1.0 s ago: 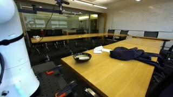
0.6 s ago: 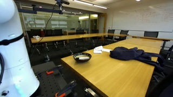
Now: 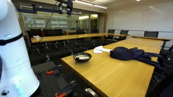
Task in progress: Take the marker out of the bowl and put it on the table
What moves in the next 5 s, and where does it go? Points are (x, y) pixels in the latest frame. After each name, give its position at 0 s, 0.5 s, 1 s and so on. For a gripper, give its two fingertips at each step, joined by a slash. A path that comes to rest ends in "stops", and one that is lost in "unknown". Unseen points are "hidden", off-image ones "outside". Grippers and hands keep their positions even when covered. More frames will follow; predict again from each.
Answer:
white marker with black cap: (83, 58) (83, 58) (83, 58) (83, 58) (83, 58) (83, 57) (83, 55) (86, 50) (97, 56) (101, 62) (102, 69)
gripper: (69, 15)/(70, 16) (78, 33)/(78, 31) (79, 46)/(79, 44) (81, 53)/(81, 50) (81, 58)/(81, 55) (82, 59)/(82, 57) (83, 58)/(83, 57) (86, 51)/(85, 51) (96, 58)/(96, 57) (100, 63)/(100, 62) (101, 59)/(99, 55)

